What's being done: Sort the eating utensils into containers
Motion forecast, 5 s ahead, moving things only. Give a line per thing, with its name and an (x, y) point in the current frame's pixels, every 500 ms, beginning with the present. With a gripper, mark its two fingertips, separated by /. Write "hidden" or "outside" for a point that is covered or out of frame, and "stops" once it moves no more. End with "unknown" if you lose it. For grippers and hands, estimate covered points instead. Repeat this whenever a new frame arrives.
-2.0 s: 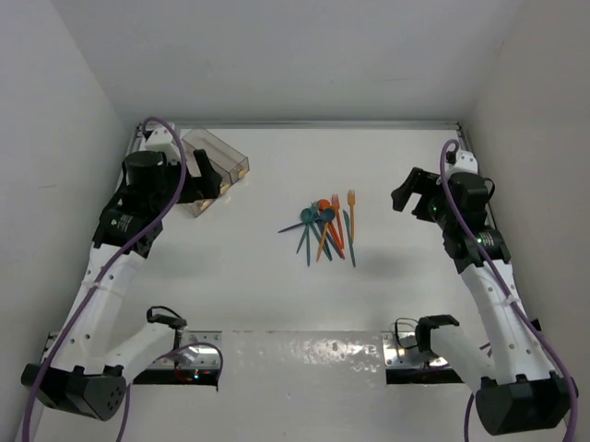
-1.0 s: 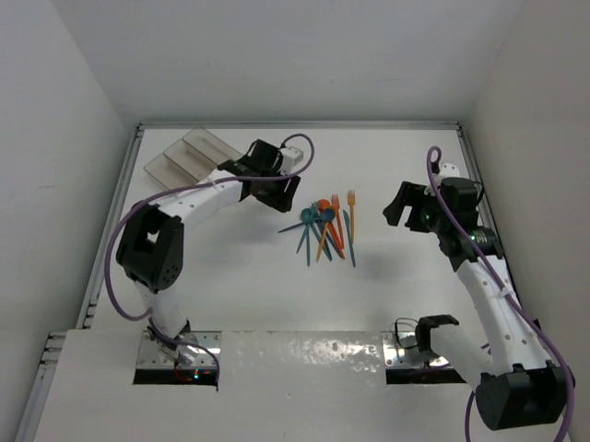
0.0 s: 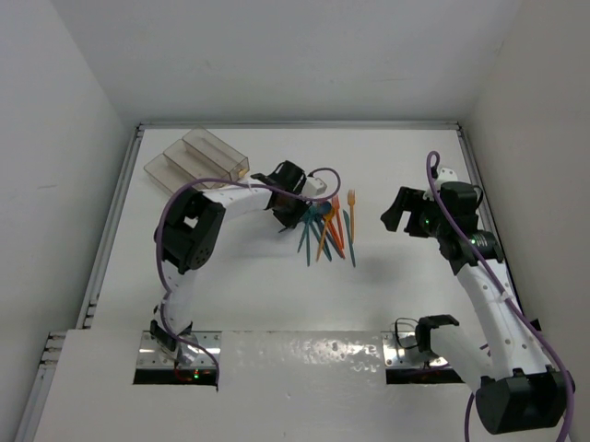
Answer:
dark blue spoon: (305, 217) (296, 176) (232, 139) (218, 139) (218, 140) (223, 154) hidden (223, 155) stops
teal spoon: (316, 234) (310, 224) stops
teal fork: (307, 227) (299, 218) stops
robot's left gripper: (293, 224)/(295, 227) (287, 197)/(289, 199) (223, 152)/(226, 151) (225, 159)/(227, 156) (221, 147)/(223, 145) (220, 159)/(228, 149) (250, 158)/(262, 151) (293, 210)/(304, 208) (319, 231)/(325, 234) (318, 230)/(324, 232) (318, 236)/(323, 239)
robot's right gripper: (384, 216)/(412, 220) (384, 216)/(413, 220) (384, 212)/(412, 217) (383, 212)/(412, 217) (384, 213)/(413, 218) (385, 213)/(414, 218) (387, 215)/(415, 220) (384, 224)/(404, 229) stops

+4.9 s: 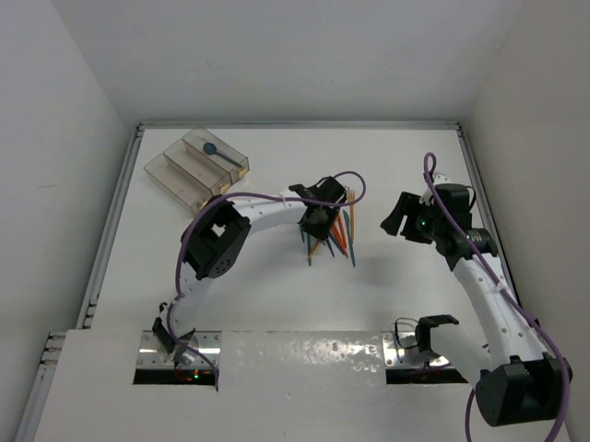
yellow-orange spoon: (323, 234) (324, 229) (255, 167) (221, 143) (222, 153) (221, 158) stops
robot's left gripper: (317, 236)/(323, 239) (320, 232)/(323, 233) (245, 143)/(248, 141) (223, 144)/(224, 141) (215, 149)/(220, 143) (215, 153)/(228, 140) (248, 182)/(271, 174) (234, 219)/(260, 211) (232, 224)/(259, 216) (232, 226)/(259, 218) (251, 212)/(274, 205)
robot's right gripper: (383, 224)/(403, 229) (384, 225)/(404, 230) (385, 221)/(406, 226) (384, 221)/(406, 226) (384, 222)/(406, 227) (385, 224)/(396, 226) (355, 223)/(363, 222) (338, 219)/(344, 218) (332, 223)/(336, 222) (335, 220)/(335, 219) (334, 194)/(335, 194)

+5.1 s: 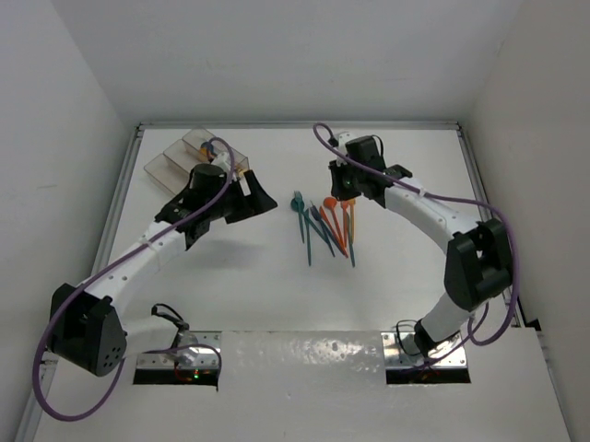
red-orange spoon: (334, 222) (334, 222) (334, 222) (333, 215) (322, 188) (316, 190) (306, 187) (253, 152) (222, 134) (218, 151) (217, 156)
robot's left gripper: (254, 211)/(276, 204) (254, 213)/(277, 206) (253, 214)/(276, 207) (259, 210)/(280, 202) (288, 198)/(302, 193) (311, 181)/(322, 178) (319, 175)/(321, 174) (255, 139)/(258, 137) (213, 125)/(215, 122) (204, 137)/(209, 131) (207, 152)/(218, 141)
robot's right gripper: (333, 193)/(336, 192) (336, 223)/(343, 221) (337, 221)/(339, 221) (337, 213)/(338, 213) (326, 185)/(327, 185) (319, 193)/(320, 193) (316, 195)/(319, 194) (327, 206)/(343, 201) (335, 220)/(351, 215) stops

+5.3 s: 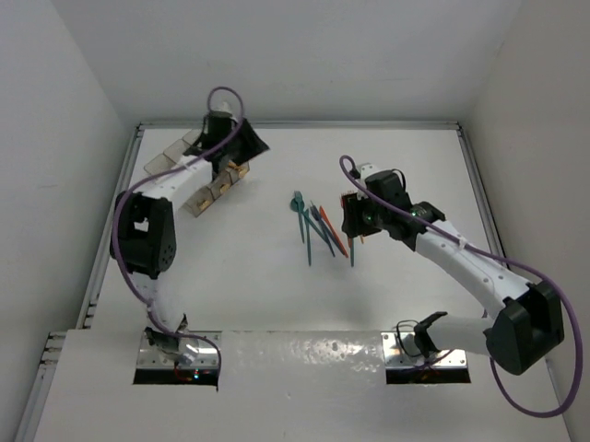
teal spoon: (309, 222) (309, 222) (309, 222) (308, 221) (304, 218) (306, 208) (295, 186) (242, 147) (215, 137) (216, 150) (214, 156)
teal fork: (299, 216) (299, 216) (299, 216) (299, 216) (295, 216) (298, 220) (307, 247) (311, 265) stops
robot's left gripper: (256, 154)/(266, 148) (284, 204)/(291, 202) (289, 207)/(295, 206) (294, 204)/(296, 204) (287, 195)/(289, 194) (291, 190)/(293, 190) (279, 174)/(281, 174) (200, 127)/(203, 126) (189, 114)/(191, 113) (199, 138)/(206, 136) (215, 138)/(232, 137)
robot's right gripper: (344, 227)/(358, 223) (347, 238)/(361, 233) (346, 239)/(360, 234) (346, 240)/(360, 235) (347, 238)/(361, 234) (347, 238)/(360, 233) (348, 240)/(361, 235) (349, 241)/(362, 236) (348, 244)/(361, 239) (349, 247)/(362, 242) (352, 243)/(366, 239)

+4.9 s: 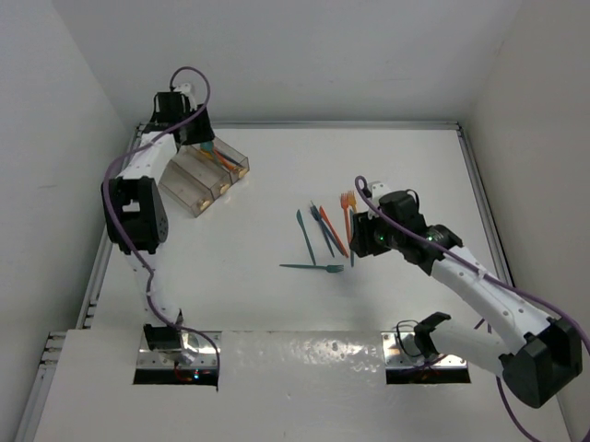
teal fork: (312, 267) (312, 267) (312, 267) (312, 268) (313, 266) (283, 215) (222, 169) (196, 160) (201, 168) stops
robot's left gripper: (199, 138)/(216, 135) (296, 230)/(308, 240) (303, 253)/(312, 265) (306, 259)/(314, 270) (316, 272)/(317, 274) (287, 204)/(290, 205) (203, 160)/(205, 158) (189, 156)/(191, 154) (188, 163)/(196, 152) (223, 152)/(240, 141) (259, 213)/(279, 208)
robot's right gripper: (351, 245)/(365, 240) (359, 241)/(374, 236) (365, 242)/(380, 237) (368, 243)/(383, 239) (369, 243)/(384, 239) (373, 233)/(388, 229) (371, 228)/(387, 226) (368, 230)/(386, 228) (367, 232)/(384, 230) (365, 233)/(374, 232) (350, 222)/(358, 221)

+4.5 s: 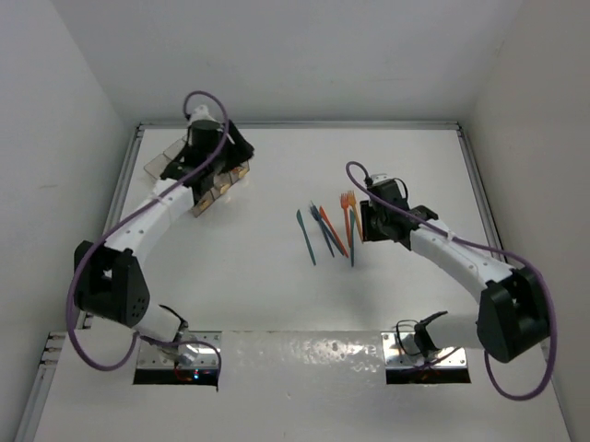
red-orange fork: (347, 220) (347, 220) (346, 220) (342, 215) (335, 205) (325, 203) (324, 204) (320, 204) (308, 195) (258, 164) (201, 146)
robot's left gripper: (231, 157)/(249, 147) (259, 215)/(279, 210) (256, 218)/(276, 213) (263, 218)/(282, 213) (289, 198)/(304, 194) (313, 181)/(325, 179) (314, 182)/(325, 180) (310, 184)/(323, 182) (313, 179)/(315, 179) (227, 138)/(229, 137) (175, 127)/(178, 126)
robot's right gripper: (365, 233)/(374, 232) (349, 221)/(357, 220) (343, 220)/(348, 219) (344, 220)/(345, 220) (336, 199)/(336, 198) (323, 207)/(324, 207) (324, 207)/(325, 207) (321, 208)/(322, 208) (321, 205)/(322, 204) (322, 204)/(343, 199) (334, 220)/(356, 214)

